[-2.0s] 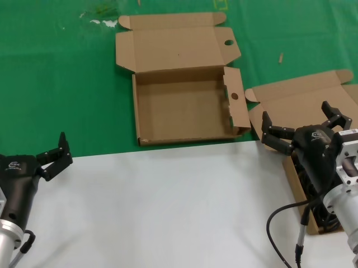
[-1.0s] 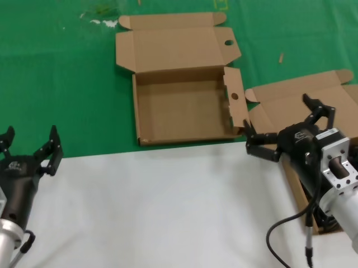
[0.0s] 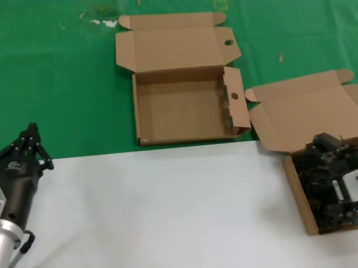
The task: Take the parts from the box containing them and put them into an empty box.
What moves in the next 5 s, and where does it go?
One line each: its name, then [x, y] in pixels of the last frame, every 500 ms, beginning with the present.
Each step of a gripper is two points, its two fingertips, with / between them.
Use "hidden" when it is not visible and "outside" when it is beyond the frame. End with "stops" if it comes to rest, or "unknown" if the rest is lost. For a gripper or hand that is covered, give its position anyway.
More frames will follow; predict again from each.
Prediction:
bundled black power cord: [343, 184] [343, 184] [343, 184] [343, 184] [343, 184] [326, 158] [226, 107] [195, 97] [188, 106] stops
robot's right gripper: [325, 215]/[304, 159] [355, 203]/[325, 155] outside/[341, 167] outside/[350, 180] [353, 190]/[349, 182] [331, 160]/[327, 151] [233, 115]/[229, 106] [194, 105]/[192, 97] [188, 103]/[185, 90] [185, 115]/[187, 86] [181, 124]/[191, 76]

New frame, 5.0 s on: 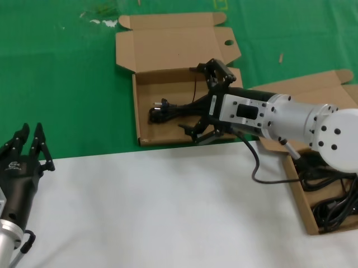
robot's left gripper: [28, 125]/[36, 125] [20, 126]/[43, 125] [7, 129]/[54, 129] outside/[60, 132] stops
robot's right gripper: [181, 124]/[191, 76] [174, 123]/[198, 68] [181, 114]/[220, 65] [205, 107]/[254, 71] [241, 109]/[296, 89] [264, 116]/[321, 106] stops

